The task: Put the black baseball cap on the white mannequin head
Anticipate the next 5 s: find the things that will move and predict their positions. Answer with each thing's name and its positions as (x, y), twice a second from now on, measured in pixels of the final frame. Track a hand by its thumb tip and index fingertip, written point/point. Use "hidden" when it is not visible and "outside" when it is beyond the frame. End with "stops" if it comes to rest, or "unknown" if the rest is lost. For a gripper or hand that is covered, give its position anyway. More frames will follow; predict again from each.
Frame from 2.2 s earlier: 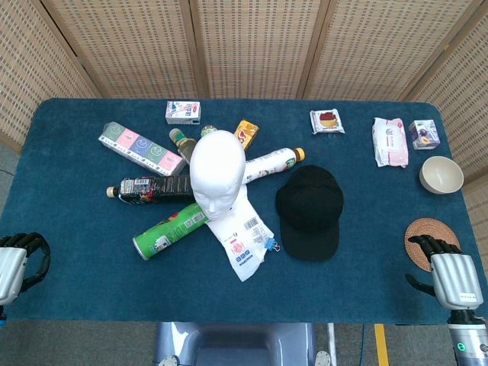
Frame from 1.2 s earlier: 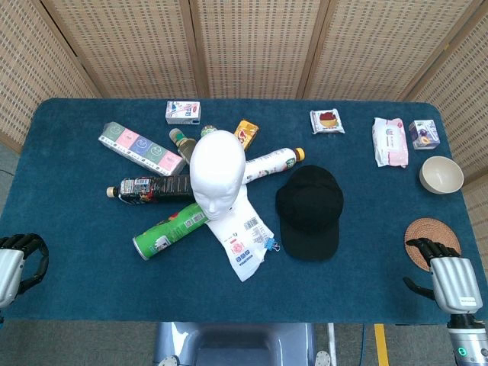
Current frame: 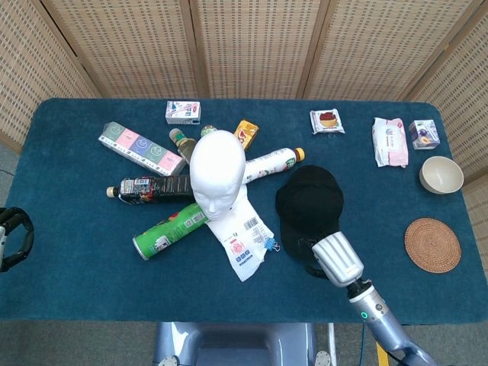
black baseball cap: (310, 211) (310, 211) (310, 211) (310, 211) (310, 206) (309, 192) (309, 177) (313, 164) (316, 159) (317, 160) (318, 151)
left robot hand: (30, 233)/(32, 230) (37, 235)/(39, 232) (39, 238)/(40, 235) (38, 240)/(40, 237) (39, 241)/(40, 238) (36, 242)/(37, 239) (32, 244)/(33, 241) (27, 246)/(29, 243) (25, 247)/(26, 244) (26, 248)/(28, 245) (30, 247)/(32, 244)
right robot hand: (307, 268)/(298, 242) (302, 263)/(292, 239) (304, 260)/(293, 239) (307, 255)/(297, 237) (310, 247)/(302, 230) (312, 228)/(306, 210) (312, 205)/(309, 186) (315, 191)/(313, 173) (316, 187)/(315, 171) (315, 189)/(312, 173) (318, 187)/(316, 169)

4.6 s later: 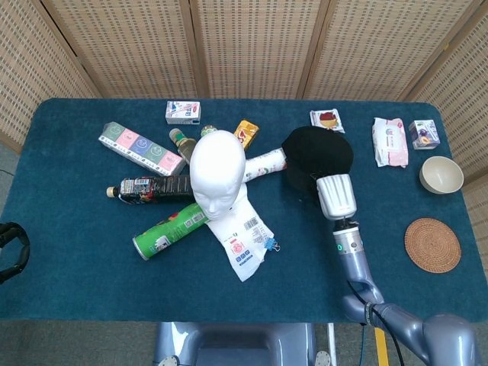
black baseball cap: (317, 160) (318, 149) (318, 137) (304, 122) (268, 128) (234, 142) (220, 153) (217, 163) (216, 168) (218, 170) (220, 173)
left robot hand: (27, 248)/(28, 245) (31, 247)/(33, 244) (36, 246)/(38, 243) (42, 248)/(43, 245) (40, 250)/(41, 247) (37, 253)/(38, 250) (36, 255)/(37, 252) (36, 258)/(37, 255) stops
right robot hand: (315, 190)/(311, 174) (318, 186)/(317, 168) (320, 181)/(320, 162) (309, 174)/(311, 156) (276, 179)/(276, 166) (243, 190)/(240, 183) (226, 198)/(221, 195) (219, 208)/(213, 206) (219, 209)/(213, 206) (224, 208)/(217, 204) (226, 210)/(220, 205)

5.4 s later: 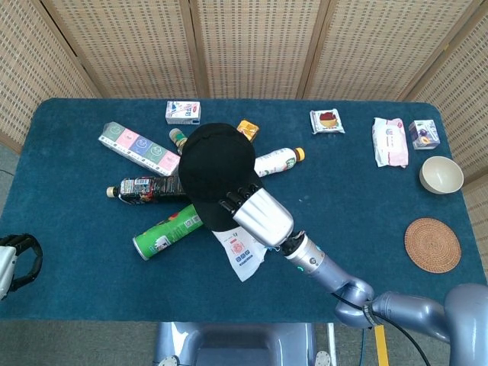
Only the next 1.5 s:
right robot hand: (228, 209)/(220, 202) (241, 212)/(233, 200) (274, 214)/(266, 196) (304, 216)/(296, 194)

